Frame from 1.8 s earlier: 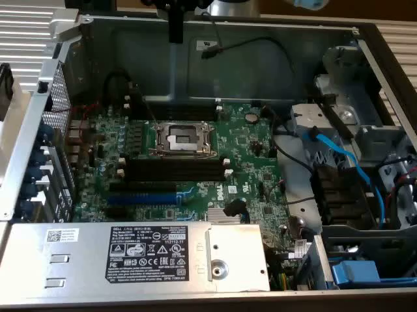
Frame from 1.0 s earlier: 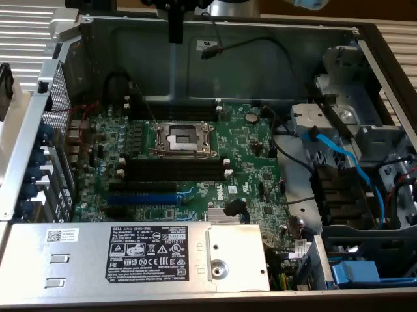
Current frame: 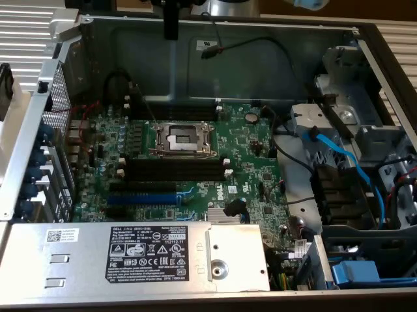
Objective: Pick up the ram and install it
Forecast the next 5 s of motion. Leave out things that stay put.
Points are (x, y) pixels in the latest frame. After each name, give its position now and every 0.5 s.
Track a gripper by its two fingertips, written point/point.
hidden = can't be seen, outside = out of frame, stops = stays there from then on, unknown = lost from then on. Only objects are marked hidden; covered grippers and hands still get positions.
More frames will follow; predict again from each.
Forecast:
gripper: (168, 38)/(168, 38) (157, 35)/(157, 35) (147, 36)/(147, 36) (137, 37)/(137, 37) (133, 37)/(133, 37) (121, 37)/(121, 37) (106, 35)/(106, 35) (91, 35)/(91, 35) (86, 34)/(86, 34) stops

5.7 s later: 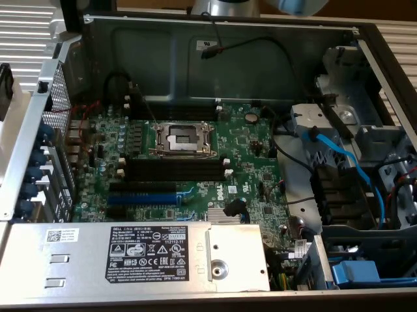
gripper: (74, 35)/(74, 35) (65, 34)/(65, 34) (56, 34)/(56, 34) (52, 34)/(52, 34) (49, 35)/(49, 35) (46, 36)/(46, 36) (43, 37)/(42, 37) (33, 37)/(33, 37) (23, 36)/(23, 36) (20, 36)/(20, 36) (18, 37)/(18, 37)

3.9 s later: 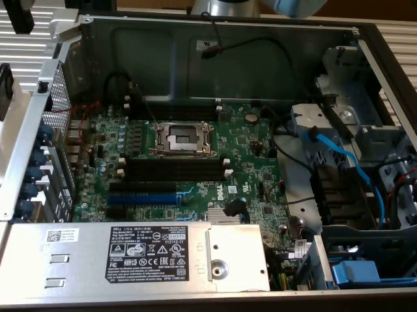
gripper: (25, 36)/(24, 36) (21, 36)/(21, 36) (18, 36)/(18, 37) (17, 37)/(17, 37) (14, 37)/(14, 37) (13, 37)/(13, 37) (4, 37)/(4, 37) outside outside outside outside

